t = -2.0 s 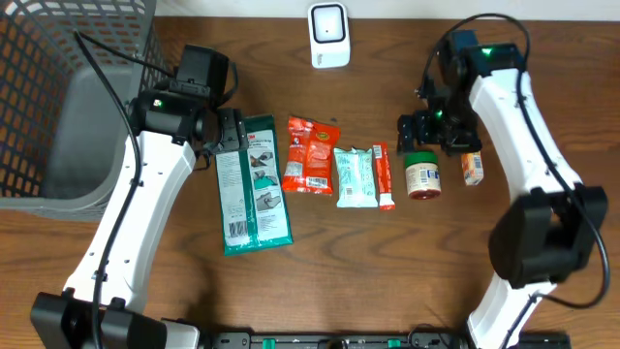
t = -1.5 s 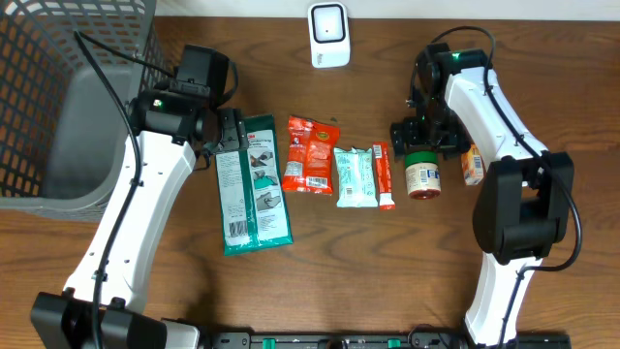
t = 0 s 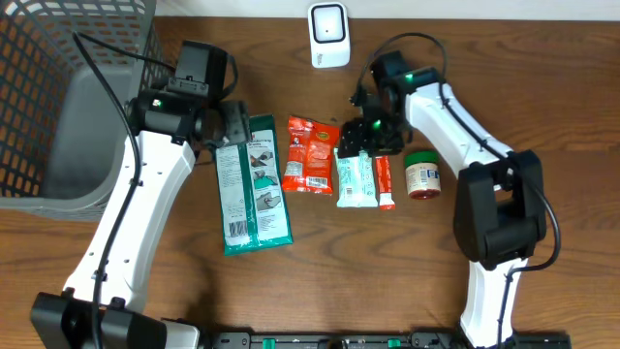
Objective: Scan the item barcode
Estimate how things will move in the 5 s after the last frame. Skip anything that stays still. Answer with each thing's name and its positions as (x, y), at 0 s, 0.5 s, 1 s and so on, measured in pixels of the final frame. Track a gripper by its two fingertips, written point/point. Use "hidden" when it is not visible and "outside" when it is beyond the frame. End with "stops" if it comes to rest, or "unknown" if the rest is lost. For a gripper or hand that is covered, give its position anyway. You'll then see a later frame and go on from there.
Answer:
mint green wipes packet: (356, 177) (356, 177) (356, 177) (355, 177) (355, 178) (355, 178) (357, 172) (367, 158) (381, 119) (386, 46) hidden
robot's left gripper: (215, 132)/(241, 128) (332, 163)/(334, 163) (342, 179)/(343, 179) (344, 183)/(345, 183) (341, 183)/(343, 183) (336, 183)/(337, 183) (333, 183)/(335, 183) (287, 135)/(289, 134) (164, 148)/(169, 145) (143, 153)/(184, 134) (143, 153)/(184, 134)
robot's right gripper: (341, 155)/(367, 154) (347, 156)/(372, 157) (352, 157)/(374, 158) (354, 163)/(373, 165) (347, 167)/(365, 170) (349, 171)/(359, 173) (353, 174)/(353, 174) (366, 153)/(366, 153) (380, 123)/(380, 123) (384, 40)/(384, 40) (328, 10)/(328, 10)

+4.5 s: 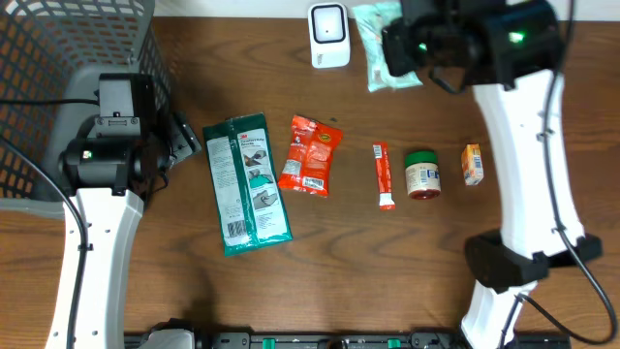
mint green wipes packet: (386, 46) hidden (321, 12) (314, 19) (317, 24) (350, 30) (460, 75) (513, 120) (523, 140) (527, 148) (527, 148)
robot's right gripper: (384, 40)/(384, 40) (328, 10)/(328, 10) outside (317, 13)/(317, 13) (318, 22)/(318, 22) (342, 14)/(342, 14) (482, 52)/(482, 52) (518, 133)/(518, 133) (506, 145)/(548, 144) (479, 95)/(516, 100) (376, 128)/(401, 129)

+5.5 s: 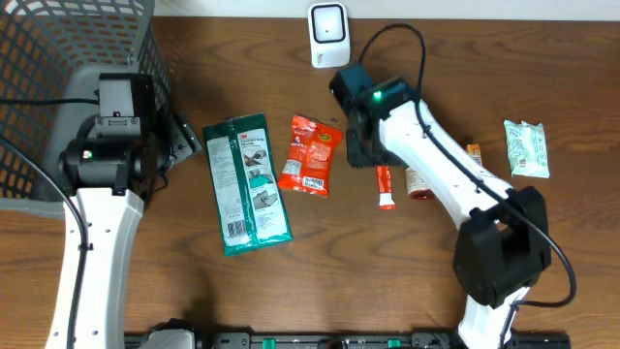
thin red stick sachet: (384, 175) (380, 177) (376, 178) (368, 180) (364, 180) (364, 180) (363, 180) (363, 180) (365, 182) (361, 180) (348, 162)
robot's right gripper: (365, 159)/(386, 159) (365, 167)/(383, 166) (371, 175)/(384, 174) (353, 178)/(370, 175) (361, 190)/(373, 186) (373, 197)/(380, 194) (366, 199)/(375, 196) (366, 198)/(373, 195) (371, 200)/(378, 196) (376, 203)/(376, 203) (358, 183)/(358, 183)

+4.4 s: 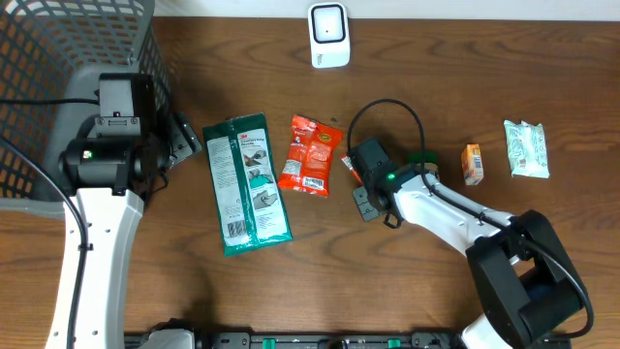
thin red stick sachet: (363, 183) (350, 166) (323, 90) (321, 27) (333, 35) (335, 31) (356, 6) (427, 51) (493, 115) (513, 151) (507, 169)
robot's right gripper: (376, 200)/(376, 200) (359, 191)/(359, 191) (338, 117)/(338, 117) (318, 36)/(318, 36) (334, 65)/(334, 65) (333, 62)/(333, 62) (356, 4)/(356, 4) (432, 56)/(432, 56) (507, 148)/(507, 148) (529, 159)/(531, 159) (514, 160)/(547, 162)

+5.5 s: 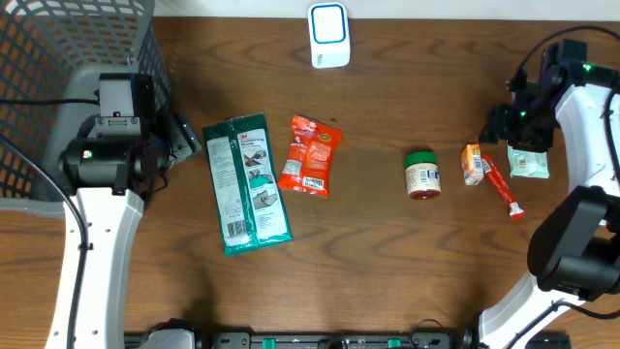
small orange tissue pack: (472, 165) (470, 149) (423, 147) (350, 164) (344, 169) (343, 168) (343, 168) (347, 169) (358, 171) (363, 172) (363, 172)
robot's right gripper: (481, 140)/(510, 146) (468, 160)/(477, 162) (423, 113)/(430, 113) (343, 176)/(353, 174) (338, 171)/(358, 169) (334, 158)/(357, 155) (331, 165)/(350, 161) (342, 165)/(348, 164) (351, 169)/(355, 168) (353, 171)/(371, 165) (362, 171)/(365, 170)

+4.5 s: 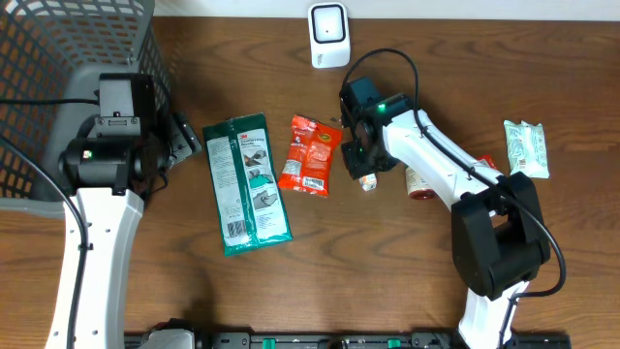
small orange tissue pack: (363, 172) (363, 172) (363, 172) (363, 172) (363, 172) (360, 173) (347, 180) (347, 180) (346, 180) (355, 170) (390, 127)
robot's right gripper: (353, 171)/(371, 165) (362, 171)/(365, 170) (360, 172)/(367, 170) (366, 170)/(366, 170) (360, 165)/(382, 156) (346, 178)/(372, 170) (324, 182)/(348, 172) (336, 169)/(375, 161) (340, 176)/(361, 174) (352, 171)/(352, 171) (411, 89)/(411, 89)

